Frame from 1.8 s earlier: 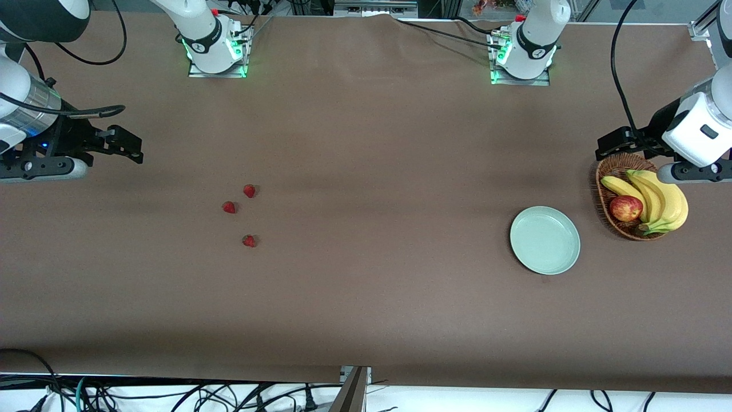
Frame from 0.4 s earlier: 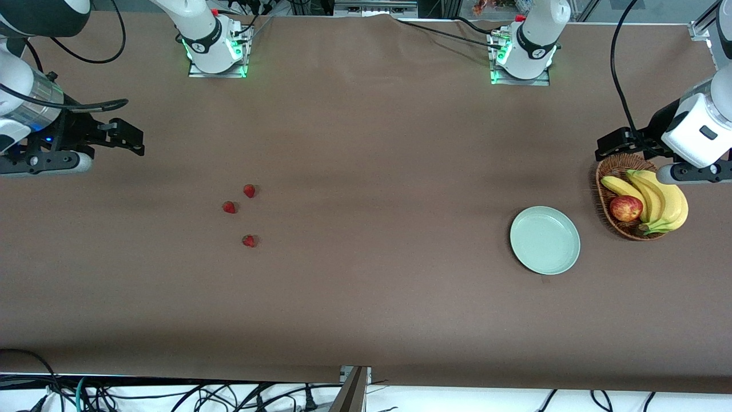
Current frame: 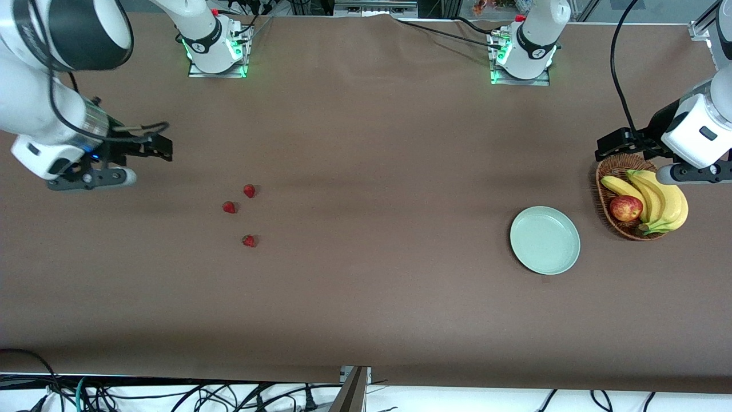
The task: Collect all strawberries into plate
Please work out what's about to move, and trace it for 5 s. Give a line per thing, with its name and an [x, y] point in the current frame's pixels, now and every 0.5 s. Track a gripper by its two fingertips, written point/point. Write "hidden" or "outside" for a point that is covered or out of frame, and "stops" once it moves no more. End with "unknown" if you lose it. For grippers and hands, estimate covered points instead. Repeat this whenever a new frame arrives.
red strawberry: [230, 207] [230, 207] [230, 207] [229, 209] [227, 212] [230, 214] [259, 215] [323, 212] [377, 209] [431, 206] [437, 190]
robot's left gripper: [597, 157]/[641, 155] [599, 157]/[643, 155] [599, 157]/[643, 156] [599, 157]/[643, 156] [599, 157]/[643, 156] [597, 157]/[641, 157] [597, 159]/[641, 158] [585, 163]/[627, 163] [572, 208]/[609, 206] [532, 236]/[564, 235] [507, 232]/[539, 231]
robot's right gripper: [125, 161]/[167, 157] [180, 185]/[214, 181] [204, 204]/[233, 200] [212, 203]/[233, 201] [219, 205]/[230, 204] [219, 211]/[228, 210] [252, 209]/[261, 208] [328, 204]/[337, 205] [416, 200]/[424, 203] [454, 187]/[465, 193] [432, 191]/[457, 201]

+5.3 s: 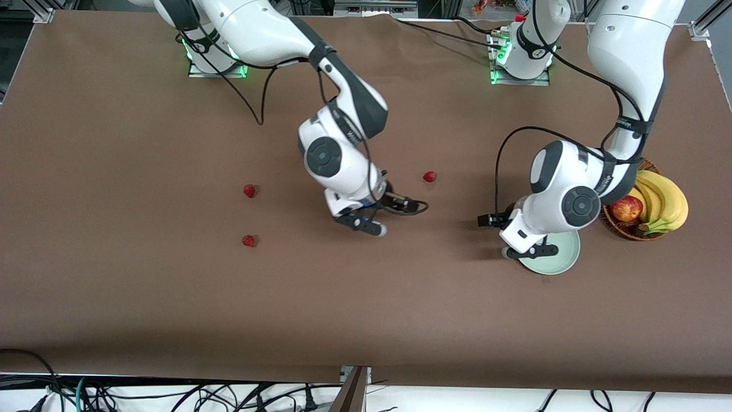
red strawberry: [430, 176] [428, 171] hidden hidden hidden hidden hidden hidden hidden [536, 247] [530, 252]
red strawberry: [248, 240] [248, 240] [248, 240] [248, 242] [276, 237] [318, 228] hidden hidden [430, 168] [436, 160] hidden
robot's left gripper: [482, 222]/[513, 221] [437, 197]/[466, 196] [414, 173]/[443, 173] [412, 169]/[440, 170] [418, 171]/[438, 172] [423, 172]/[433, 173] [446, 188]/[457, 190] [523, 220]/[534, 223] [526, 223]/[548, 228] [474, 207]/[502, 211] [430, 171]/[459, 173]
robot's right gripper: [381, 203]/[410, 212] [285, 222]/[315, 221] [234, 225]/[263, 220] [234, 241]/[254, 236] [243, 245]/[253, 242] [305, 227]/[314, 227] [376, 210]/[385, 212] [407, 200]/[416, 203] [381, 199]/[408, 208] [287, 207]/[319, 208] [231, 190]/[262, 188]

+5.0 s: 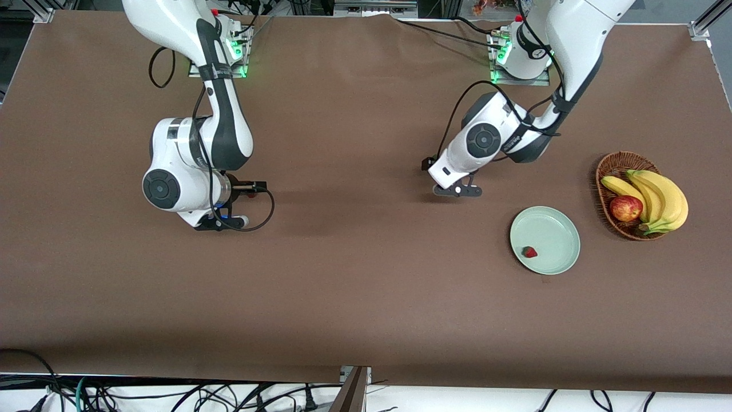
red strawberry: [249, 190] [249, 190] [252, 193] [260, 199] [333, 213] hidden [417, 239] stops
robot's left gripper: [429, 170]/[458, 172] [417, 153]/[445, 151] [419, 154]/[444, 152] [422, 156]/[443, 154] [429, 158]/[438, 157] [455, 176]/[465, 176] [529, 210]/[540, 211] [539, 227]/[549, 228] [517, 231]/[545, 235] [470, 228]/[499, 228] [415, 229]/[445, 228]
robot's right gripper: [231, 190]/[261, 188] [230, 190]/[258, 188] [247, 188]/[260, 187] [255, 196]/[265, 195] [333, 206]/[343, 208] [389, 215]/[400, 224] [343, 213]/[371, 225] [271, 228]/[303, 230] [250, 210]/[287, 208] [205, 184]/[245, 179] [140, 148]/[183, 141]

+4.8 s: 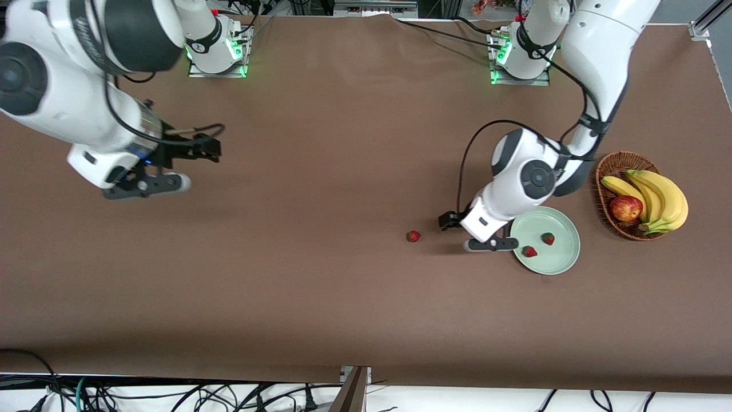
red strawberry: [413, 236] hidden hidden hidden hidden hidden hidden hidden hidden [533, 220] [533, 220]
robot's left gripper: [440, 228]/[470, 227] [398, 237]/[429, 235] [402, 241]/[432, 241] [399, 236]/[428, 235] [405, 235]/[418, 235] [441, 246]/[455, 247] [523, 244]/[536, 248] [527, 219]/[540, 223] [535, 220]/[562, 229] [559, 215]/[596, 223] [593, 175]/[638, 180]
robot's right gripper: [169, 162]/[212, 157] [114, 137]/[156, 130] [108, 152]/[152, 145] [101, 157]/[146, 151] [88, 163]/[134, 157] [94, 169]/[139, 164] [89, 173]/[135, 167] stops

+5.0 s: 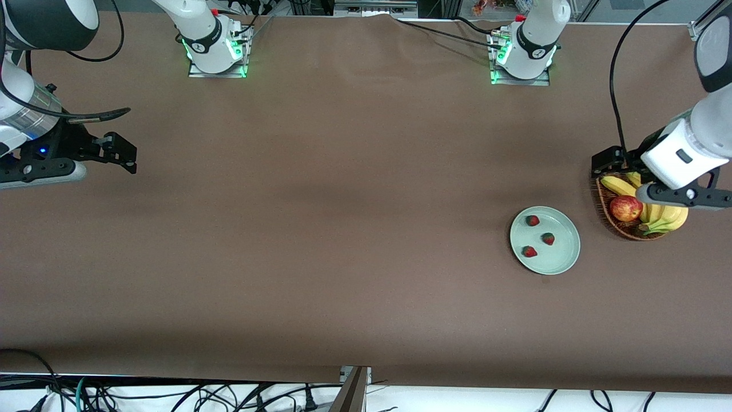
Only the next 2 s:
robot's left gripper: [594, 174]/[639, 178] [613, 164]/[659, 163] stops

